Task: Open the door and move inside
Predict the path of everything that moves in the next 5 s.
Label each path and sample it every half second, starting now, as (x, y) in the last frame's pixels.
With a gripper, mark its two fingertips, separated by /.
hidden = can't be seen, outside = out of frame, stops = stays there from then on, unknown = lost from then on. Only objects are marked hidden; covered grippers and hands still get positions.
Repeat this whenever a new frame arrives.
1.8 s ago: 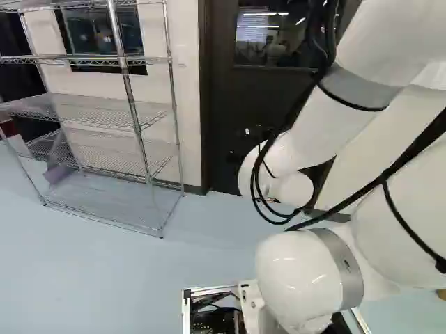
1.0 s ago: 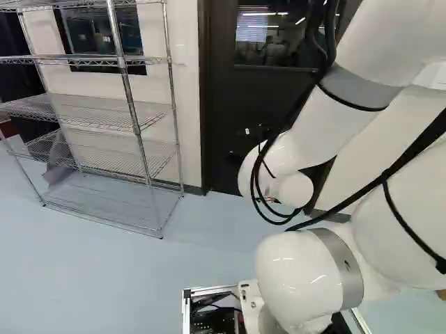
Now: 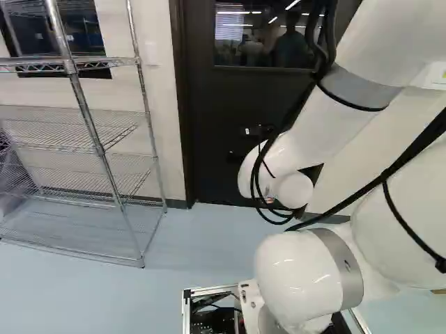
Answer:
dark door with window: (259, 99) (234, 101) (211, 104) (197, 107) (192, 108) stops
robot's right gripper: (231, 151)/(261, 150) (231, 151)/(261, 150) (231, 151)/(261, 150) (231, 151)/(261, 150) (231, 151)/(261, 150) (232, 147)/(262, 146) (237, 136)/(267, 136) (243, 124)/(273, 125) (248, 113)/(277, 114) (250, 104)/(278, 102) (250, 98)/(277, 92)

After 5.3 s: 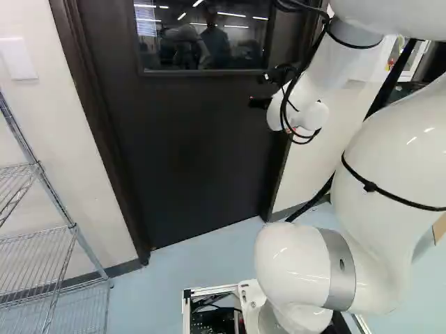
robot's right gripper: (250, 96)/(277, 88) (249, 99)/(274, 88) (247, 100)/(270, 88) (245, 107)/(268, 96) (243, 114)/(265, 103) (241, 120)/(263, 110) (241, 127)/(262, 117) (241, 131)/(262, 122) (242, 132)/(264, 123) (243, 126)/(266, 116) (245, 120)/(268, 110)

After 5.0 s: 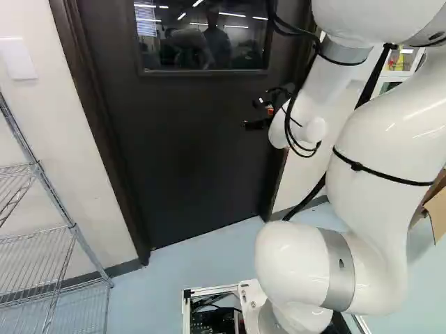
robot's right gripper: (245, 120)/(268, 110) (246, 113)/(269, 102) (248, 105)/(272, 93) (250, 100)/(273, 88) (249, 104)/(272, 92) (249, 110)/(271, 100) (248, 117)/(270, 107) (248, 123)/(269, 114) (248, 129)/(268, 121) (245, 131)/(265, 123) (239, 128)/(258, 118)

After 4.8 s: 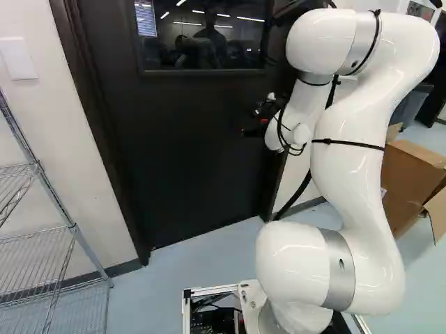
dark door with window: (191, 107) (189, 106) (186, 105) (183, 104) (179, 103) stops
robot's right gripper: (242, 129)/(261, 120) (236, 127)/(253, 117) (228, 125)/(244, 114) (220, 124)/(235, 112) (214, 121)/(229, 110) (212, 121)/(226, 109) (211, 123)/(225, 111) (211, 125)/(227, 113) (214, 126)/(231, 116) (214, 127)/(233, 119) (217, 129)/(238, 123)

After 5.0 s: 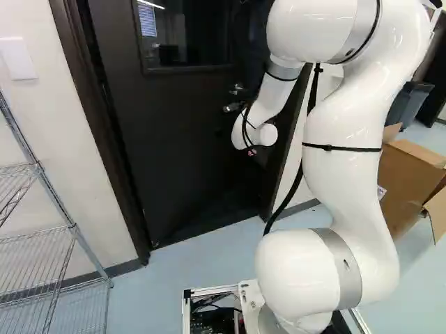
dark door with window: (176, 102) (176, 102) (176, 102) (176, 102) (176, 102) (176, 102) (176, 103) (174, 106) (175, 111) (175, 116) (169, 122)
robot's right gripper: (217, 129)/(238, 123) (222, 133)/(246, 128) (229, 139)/(254, 137) (233, 145)/(260, 145) (235, 151)/(263, 151) stops

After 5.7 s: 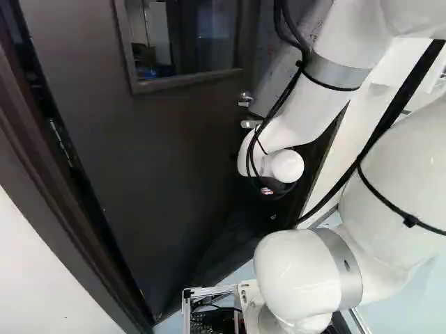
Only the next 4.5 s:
dark door with window: (162, 130) (162, 130) (162, 130) (162, 130) (160, 130) (159, 130) (155, 129) (150, 128) (146, 127) (143, 127)
robot's right gripper: (235, 153)/(264, 153) (234, 152)/(262, 152) (229, 150)/(256, 149) (223, 148)/(250, 146) (216, 147)/(243, 144) (210, 144)/(236, 141) (203, 142)/(228, 138) (194, 141)/(220, 137) (185, 142)/(211, 137) (177, 142)/(202, 136)

